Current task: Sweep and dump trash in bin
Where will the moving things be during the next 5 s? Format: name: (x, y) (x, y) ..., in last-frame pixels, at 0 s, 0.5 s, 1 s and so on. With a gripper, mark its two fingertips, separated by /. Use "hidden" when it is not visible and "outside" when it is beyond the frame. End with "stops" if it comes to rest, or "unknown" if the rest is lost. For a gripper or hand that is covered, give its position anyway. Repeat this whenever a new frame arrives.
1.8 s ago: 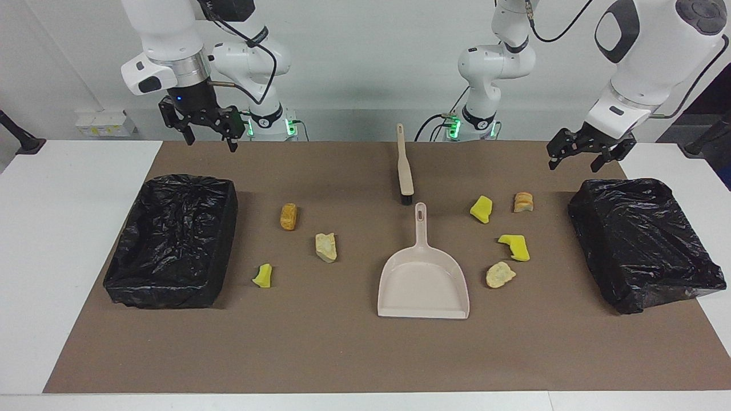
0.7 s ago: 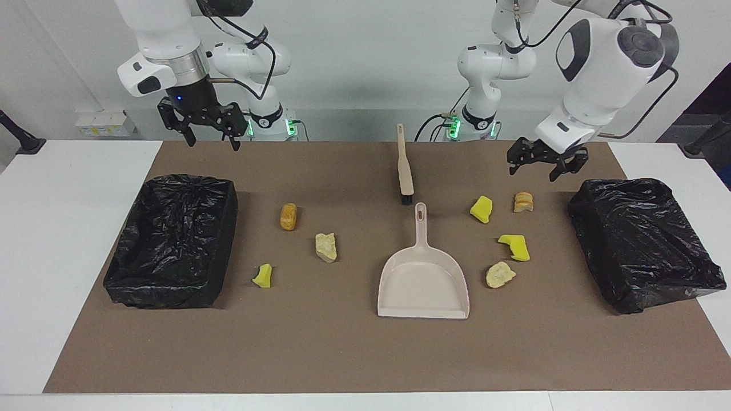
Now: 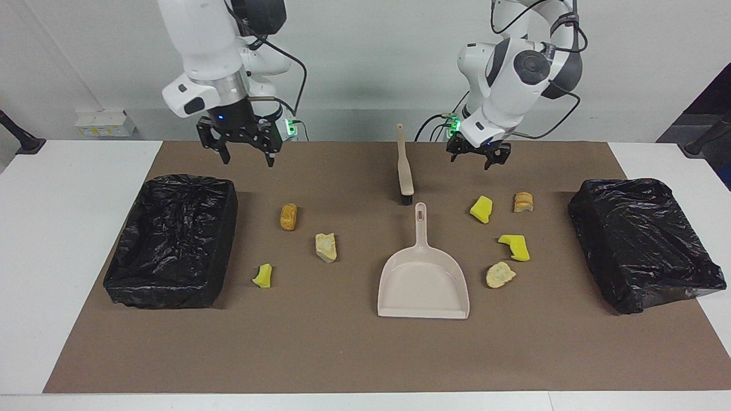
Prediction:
beige dustpan: (423, 272) (423, 272) (423, 272) (423, 272) (423, 272) (426, 275) (423, 273) (406, 263) (400, 255) (409, 250) (416, 250)
beige hand brush: (404, 168) (404, 168) (404, 168) (404, 168) (405, 170) (421, 174) (459, 187) (521, 219) (545, 248) (522, 265) (486, 253)
rounded bread piece: (500, 274) (500, 274) (500, 274) (500, 274) (500, 274) (500, 274) (500, 274) (500, 274) (500, 274) (494, 273) (468, 269)
robot's left gripper: (443, 156)/(473, 163) (412, 148)/(439, 155) (391, 145)/(416, 149) (390, 148)/(408, 150) (397, 152)/(405, 152) (405, 154)/(412, 154) (441, 162)/(449, 161) (509, 192)/(517, 191) (544, 231)/(553, 231) (516, 239)/(524, 241) (474, 231)/(482, 233)
robot's right gripper: (259, 176)/(298, 179) (356, 205)/(392, 206) (401, 225)/(433, 225) (406, 230)/(435, 229) (409, 231)/(427, 231) (412, 230)/(423, 229) (384, 225)/(394, 221) (359, 226)/(366, 219) (349, 234)/(351, 225) (369, 249)/(368, 240) (377, 249)/(376, 240)

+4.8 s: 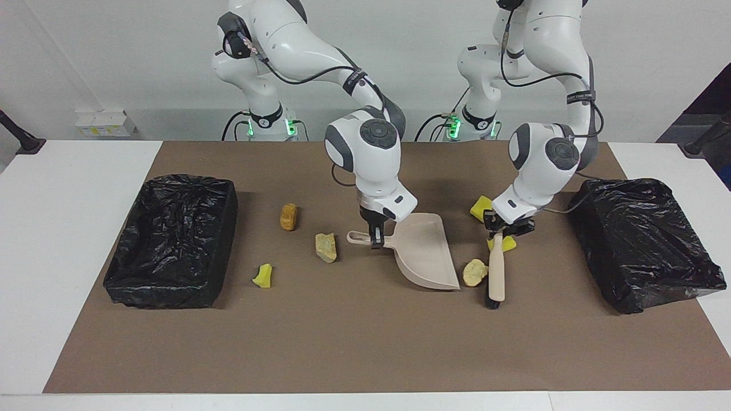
beige dustpan: (416, 249) (416, 252) (414, 254) (415, 253) (419, 245) (423, 236) (426, 235) (426, 235) (425, 239) (423, 246) (423, 248)
beige hand brush: (496, 261) (467, 237) (458, 216) (498, 198) (517, 182) (517, 175) (499, 196) (465, 213) (466, 218) (509, 236) (474, 237)
yellow sponge chunk: (481, 209) (481, 209) (481, 209) (481, 209) (481, 209) (481, 209) (475, 212) (448, 225) (431, 229) (435, 237) (429, 236)
striped croissant piece: hidden hidden (523, 202) (523, 202) (523, 202) (520, 206) (502, 226) (459, 249) (437, 255) (436, 262) (433, 264)
notched yellow sponge piece: (501, 243) (501, 242) (500, 242) (500, 242) (500, 242) (500, 242) (497, 247) (487, 266) (487, 266) (487, 266) (454, 256)
rounded bread piece: (476, 272) (451, 264) (436, 260) (438, 259) (441, 250) (444, 242) (446, 241) (438, 242) (420, 247) (418, 254) (416, 256)
robot's left gripper: (492, 236)/(501, 238) (452, 211)/(461, 212) (446, 193)/(454, 194) (476, 182)/(483, 178) (500, 161)/(505, 156) (495, 162)/(500, 157) (477, 184)/(483, 180) (446, 194)/(453, 193) (439, 191)/(447, 191) (502, 213)/(510, 213) (468, 215)/(476, 216)
robot's right gripper: (375, 248)/(374, 239) (375, 253)/(374, 244) (373, 254)/(372, 245) (375, 253)/(374, 244) (380, 242)/(379, 233) (387, 234)/(385, 226) (388, 233)/(387, 225) (388, 233)/(387, 224) (388, 234)/(387, 225) (384, 242)/(384, 233) (384, 242)/(384, 233)

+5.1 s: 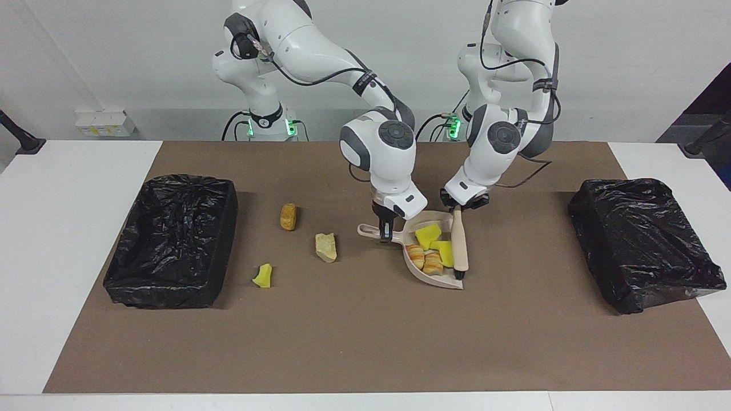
beige dustpan: (423, 248) (419, 252) (362, 249) (248, 234) (168, 224) (140, 223) (134, 220) (146, 213) (218, 225) (308, 263) (378, 288)
beige hand brush: (459, 235) (482, 239) (490, 209) (447, 192) (425, 184) stops
yellow sponge chunk: (427, 235) (420, 237) (365, 234) (252, 220) (174, 209) (155, 207) (177, 215) hidden hidden (192, 218) (192, 218)
striped croissant piece: (433, 264) (429, 267) (378, 266) (261, 252) (178, 241) (158, 242) (181, 254) (200, 263) stops
notched yellow sponge piece: (443, 252) (445, 258) (394, 251) (277, 234) (197, 223) (180, 228) (198, 231) (211, 226) stops
rounded bread piece: (416, 256) (412, 260) (355, 261) (239, 247) (157, 235) (135, 234) (162, 244) hidden hidden (177, 255) (177, 255)
robot's left gripper: (453, 212)/(461, 212) (471, 215)/(479, 215) (475, 187)/(483, 186) (430, 168)/(437, 168) (411, 165)/(419, 165) (428, 176)/(455, 174) (482, 190)/(513, 190) (530, 177)/(566, 178) (538, 172)/(576, 174) stops
robot's right gripper: (384, 242)/(383, 233) (378, 247)/(378, 238) (316, 249)/(317, 239) (197, 236)/(199, 226) (94, 218)/(99, 208) (72, 207)/(78, 196) (83, 195)/(90, 184) (72, 171)/(80, 161) (157, 190)/(166, 181) (267, 212)/(277, 207) (353, 237)/(365, 235)

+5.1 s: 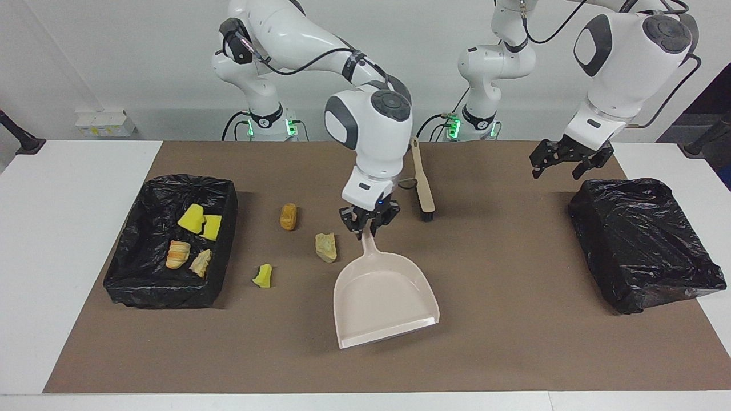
beige dustpan: (385, 290) (437, 275) (444, 274) (445, 273) (445, 273) (445, 273) (445, 273) (448, 275) (497, 287) (520, 294) (522, 289)
robot's left gripper: (537, 176)/(574, 176) (536, 176)/(573, 177) (537, 177)/(574, 178) (537, 185)/(574, 186) (496, 225)/(531, 228) (423, 231)/(454, 234) (425, 228)/(449, 230) (432, 230)/(442, 230) (485, 236)/(496, 237) (533, 241)/(545, 245) (554, 238)/(564, 245)
robot's right gripper: (362, 238)/(373, 236) (419, 231)/(430, 230) (430, 231)/(441, 231) (427, 231)/(447, 230) (362, 222)/(400, 225) (281, 186)/(318, 191) (258, 174)/(294, 179) (291, 170)/(327, 172) (361, 159)/(393, 157) (404, 160)/(432, 157) (409, 161)/(430, 158)

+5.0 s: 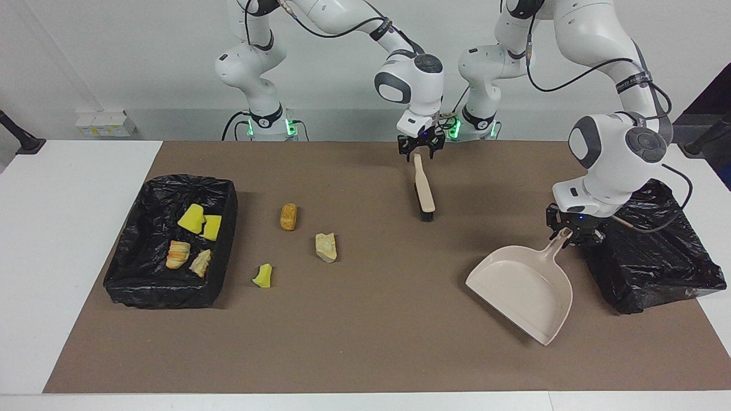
beige dustpan: (522, 289) (513, 281) (492, 271) (444, 259) (414, 246) (399, 236) (395, 233) (395, 233) (396, 230) (394, 226) (392, 221)
beige hand brush: (423, 183) (405, 186) (374, 197) (305, 230) (250, 259) (267, 261) (330, 239) (346, 218) (286, 205) (278, 206) (326, 214)
orange-brown nugget: (289, 216) (289, 216) (289, 216) (289, 216) (289, 216) (289, 216) (289, 216) (289, 216) (289, 216) (293, 216) (341, 218)
pale bread chunk: (326, 247) (326, 247) (326, 247) (326, 247) (326, 247) (326, 247) (354, 227) (373, 214) (373, 212) (371, 208) (370, 203)
small yellow sponge scrap: (263, 275) (263, 275) (263, 275) (263, 275) hidden (284, 268) (345, 242) (380, 234) (381, 237) (379, 234) (378, 229)
robot's left gripper: (554, 238)/(564, 245) (554, 238)/(564, 246) (545, 238)/(552, 247) (484, 233)/(489, 242) (457, 224)/(460, 232) (438, 209)/(442, 217) (435, 206)/(439, 214) (436, 207)/(440, 215) (437, 206)/(440, 214) (434, 204)/(438, 212) (431, 198)/(435, 206)
robot's right gripper: (409, 161)/(431, 158) (413, 163)/(421, 162) (372, 168)/(381, 169) (301, 200)/(310, 201) (240, 228)/(250, 228) (248, 234)/(257, 233) (322, 210)/(330, 209) (337, 191)/(346, 189) (285, 171)/(294, 172) (273, 177)/(281, 178) (326, 187)/(334, 187)

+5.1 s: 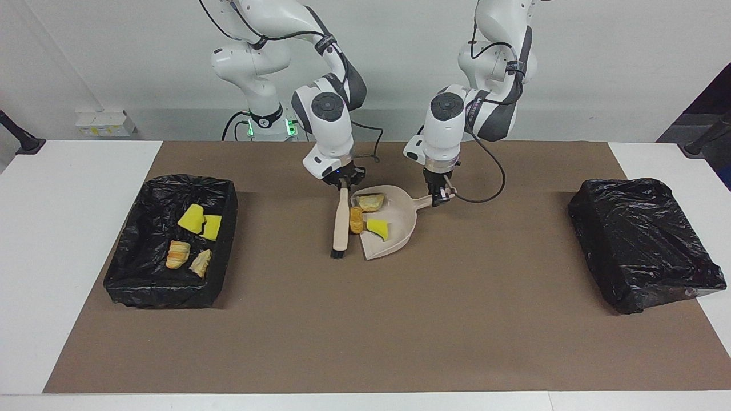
beige dustpan: (392, 220) (394, 220) (418, 232) (456, 236) (521, 235) (591, 216) (641, 214) (685, 211) (705, 193) (697, 188) (645, 204)
beige hand brush: (342, 216) (372, 215) (372, 206) (373, 200) (387, 187) (401, 172) stops
orange-brown nugget: (356, 219) (387, 226) (410, 239) (450, 245) (515, 246) (582, 226) (629, 225) (657, 228) (628, 235) (619, 236) (619, 236)
pale bread chunk: (370, 202) (382, 201) (406, 214) (444, 217) (508, 216) (575, 199) (617, 198) (647, 200) (625, 207) (618, 208) hidden
small yellow sponge scrap: (378, 228) (403, 227) (428, 241) (468, 247) (535, 249) (602, 230) (651, 225) (689, 219) (667, 218) (653, 218) hidden
robot's left gripper: (432, 198)/(435, 206) (434, 200)/(437, 208) (456, 214)/(460, 222) (504, 215)/(509, 225) (571, 216)/(577, 226) (643, 200)/(649, 210) (702, 187)/(708, 197) outside outside outside (683, 159)/(695, 167)
robot's right gripper: (340, 189)/(348, 189) (368, 188)/(376, 187) (366, 181)/(374, 180) (365, 174)/(374, 173) (381, 159)/(389, 158) (395, 149)/(402, 149) (393, 149)/(401, 148) (384, 151)/(406, 151) (347, 148)/(378, 150) (277, 142)/(314, 144) (234, 147)/(273, 151)

